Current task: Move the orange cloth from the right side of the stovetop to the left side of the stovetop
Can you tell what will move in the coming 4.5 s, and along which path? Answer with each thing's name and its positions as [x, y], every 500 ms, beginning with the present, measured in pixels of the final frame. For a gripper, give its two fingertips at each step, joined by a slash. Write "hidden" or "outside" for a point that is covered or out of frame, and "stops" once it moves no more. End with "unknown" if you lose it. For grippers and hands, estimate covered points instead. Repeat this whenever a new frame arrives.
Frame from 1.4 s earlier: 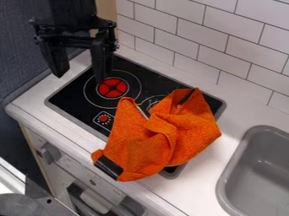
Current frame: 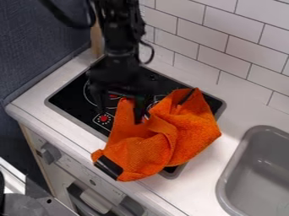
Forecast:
orange cloth: [158, 134] [158, 134] [157, 135] [155, 137] [148, 126] [123, 104] [101, 90] [100, 94] [98, 95] [97, 96]
robot gripper: [102, 112]/[138, 124] [107, 126]/[139, 134] [111, 129]/[138, 137] [119, 125]/[129, 128] [119, 97]/[126, 100] [98, 67]/[104, 70] [77, 54]/[82, 57] [74, 64]/[90, 67] [86, 69]/[113, 68] [95, 72]/[132, 69]

